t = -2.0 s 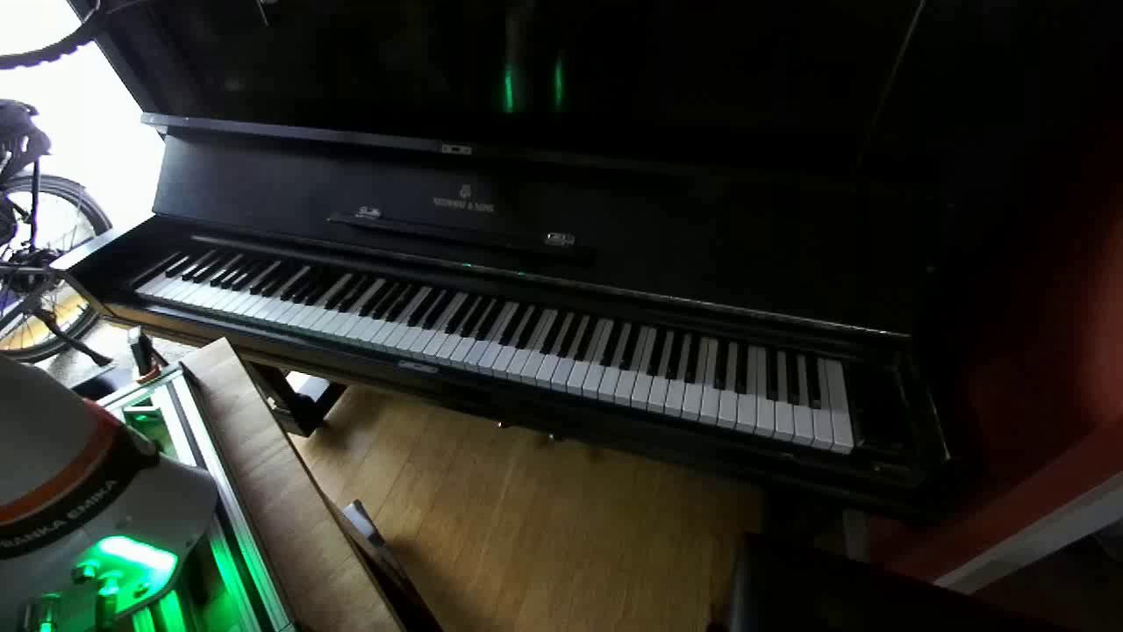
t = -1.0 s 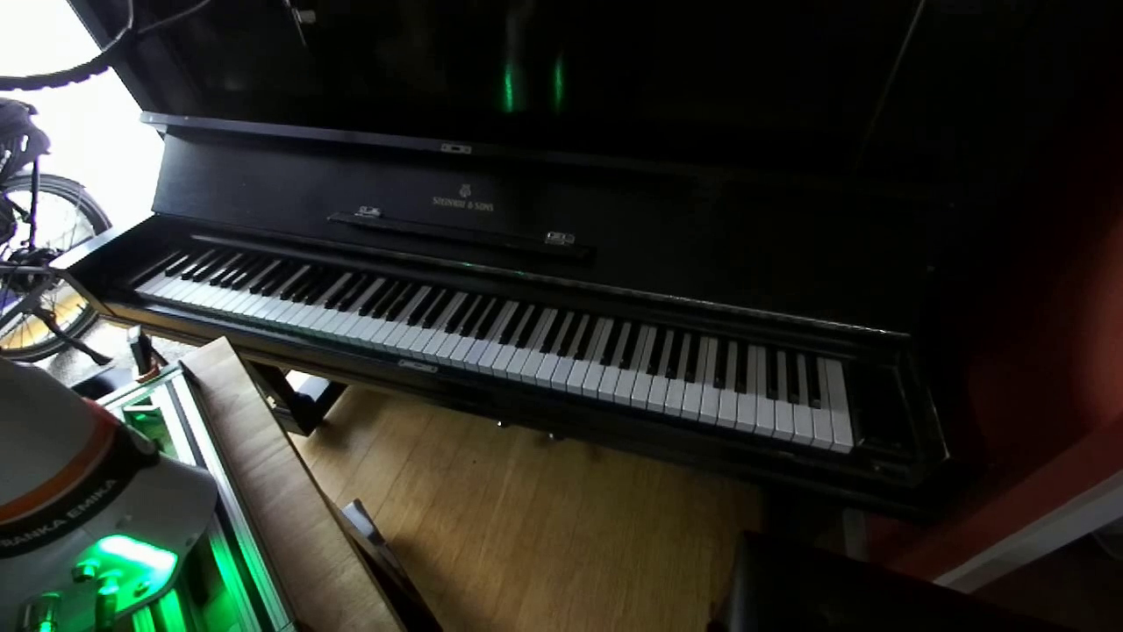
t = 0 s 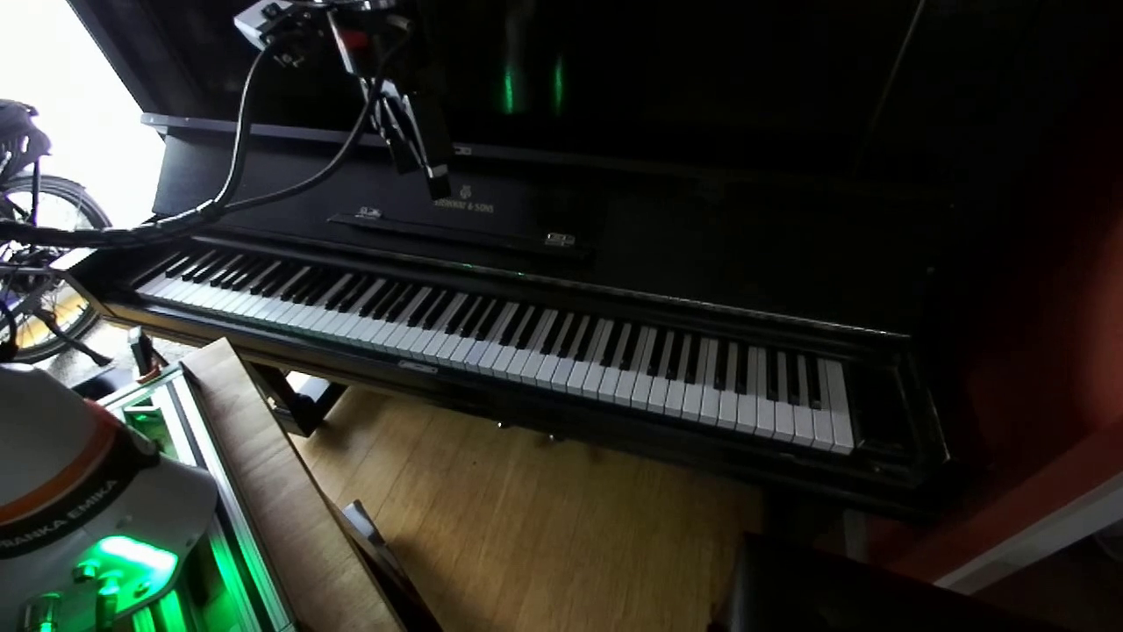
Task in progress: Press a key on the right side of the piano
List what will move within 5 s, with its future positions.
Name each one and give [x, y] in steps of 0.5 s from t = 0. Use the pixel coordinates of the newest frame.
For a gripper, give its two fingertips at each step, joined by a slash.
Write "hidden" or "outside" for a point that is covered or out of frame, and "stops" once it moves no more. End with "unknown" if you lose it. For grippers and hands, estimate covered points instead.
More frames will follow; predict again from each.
gripper: [442, 196]/[410, 173] [442, 195]/[409, 175] [524, 298]/[469, 276] [599, 371]/[532, 346] [610, 363]/[542, 340] [711, 410]/[636, 383] [771, 414]/[695, 387] [794, 406]/[718, 384] [790, 413]/[717, 389] [762, 422]/[731, 410] [763, 421]/[762, 421]

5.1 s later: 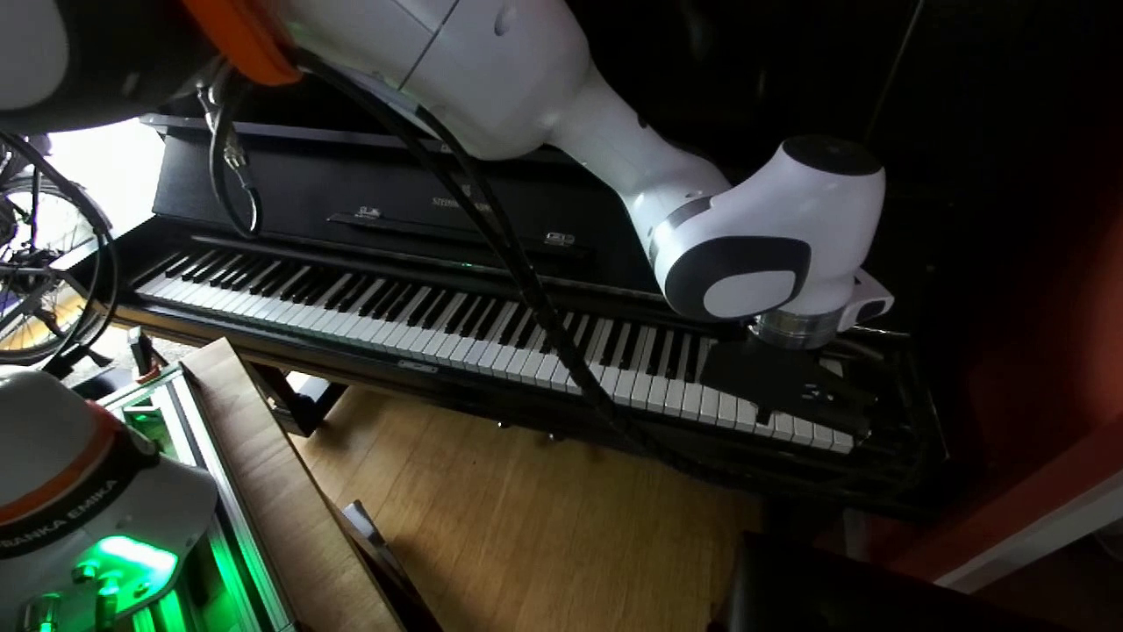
gripper: [765, 421]/[764, 421] [772, 419]/[771, 419] [767, 416]/[766, 416] [767, 419]/[767, 418] [763, 422]/[762, 422] [764, 424]/[763, 424] [778, 415]/[778, 415] [797, 394]/[764, 388] [805, 377]/[729, 368] [799, 363]/[718, 347] [794, 340]/[709, 319]

